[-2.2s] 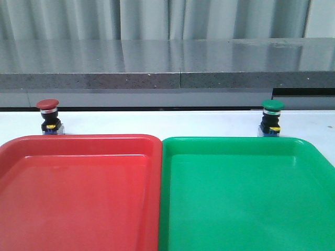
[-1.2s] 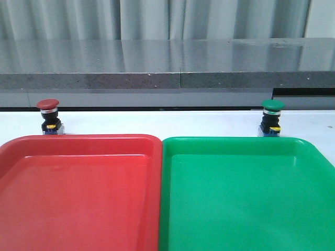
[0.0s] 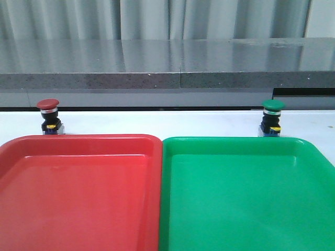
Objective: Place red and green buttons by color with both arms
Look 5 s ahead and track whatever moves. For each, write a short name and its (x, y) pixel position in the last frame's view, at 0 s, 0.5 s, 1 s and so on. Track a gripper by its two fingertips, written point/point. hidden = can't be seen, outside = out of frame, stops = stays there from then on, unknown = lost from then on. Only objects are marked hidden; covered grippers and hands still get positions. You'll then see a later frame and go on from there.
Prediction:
red push button: (51, 118) (51, 118) (51, 118) (51, 118) (51, 118) (51, 118) (52, 116) (60, 92) (75, 116) (71, 137) (73, 148)
robot's left gripper: outside outside outside/(38, 56) (30, 93)/(65, 92) (45, 112)/(79, 113) (53, 119)/(73, 119) (57, 117)/(73, 116) (64, 85)/(82, 83) (76, 113)/(95, 111) (75, 133)/(94, 131) (77, 148)/(96, 146)

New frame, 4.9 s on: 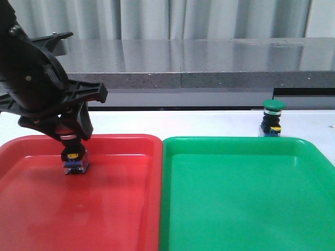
robot's left gripper: (77, 148)/(96, 146) (69, 151)/(104, 148) (39, 79)/(76, 73) outside/(1, 27) outside outside outside outside stops

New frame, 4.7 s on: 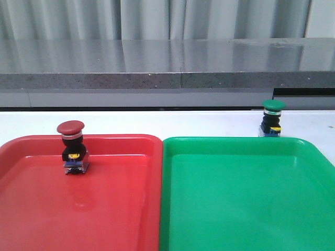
robot's right gripper: outside outside outside outside outside outside outside (295, 40)/outside (261, 85)/(296, 90) (253, 115)/(287, 119) (260, 116)/(279, 118)

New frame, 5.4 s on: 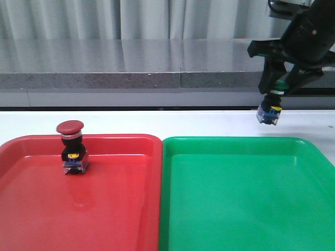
green push button: (273, 102) (262, 94) (259, 134) (247, 149) stops
robot's right gripper: (257, 98)/(276, 101) (243, 86)/(264, 88) (233, 130)/(255, 133) (231, 143)/(253, 145) (224, 145)/(260, 149) (232, 74)/(269, 79) outside outside outside stops

